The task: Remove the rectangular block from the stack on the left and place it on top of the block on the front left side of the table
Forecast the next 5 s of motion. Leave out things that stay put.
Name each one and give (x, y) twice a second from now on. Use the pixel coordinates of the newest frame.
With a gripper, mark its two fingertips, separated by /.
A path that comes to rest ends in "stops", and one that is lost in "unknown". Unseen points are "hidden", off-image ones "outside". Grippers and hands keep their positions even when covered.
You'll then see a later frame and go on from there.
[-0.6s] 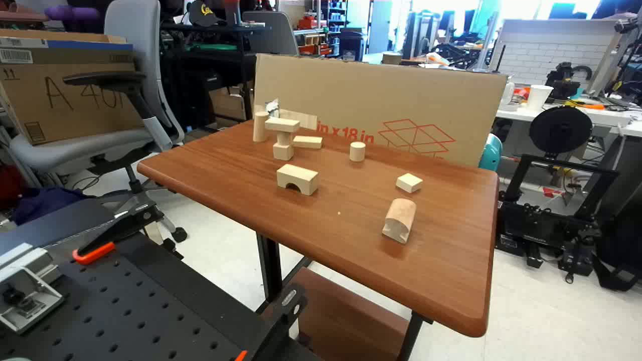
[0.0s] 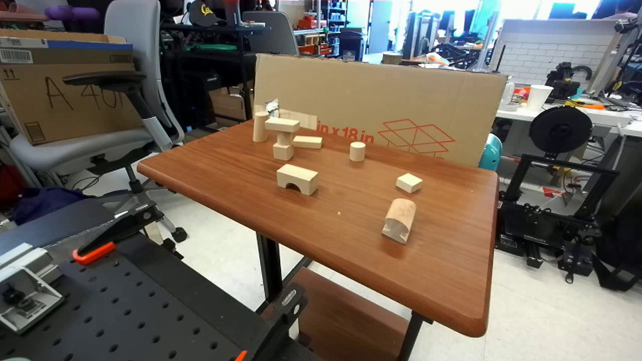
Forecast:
gripper: outside outside outside/(183, 6) (290, 56)/(231, 56) (298, 74)/(247, 72) (303, 88)/(257, 86) (303, 100)/(260, 99) (304, 110)/(262, 109) (304, 119)/(263, 118) (301, 128)/(265, 126) (298, 129)/(269, 128)

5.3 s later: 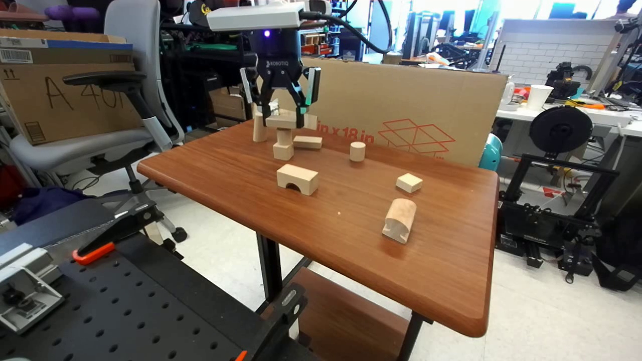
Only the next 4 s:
rectangular wooden block: (283, 122) (288, 124) (291, 143) (294, 162) (296, 163) (298, 163) stops
gripper: (299, 127)/(270, 126) (306, 129)/(274, 128) (308, 158)/(274, 155) (312, 171)/(277, 166) (315, 172)/(279, 167) (316, 171)/(281, 166) (315, 175)/(280, 170) (323, 166)/(274, 159) (315, 144)/(265, 137)

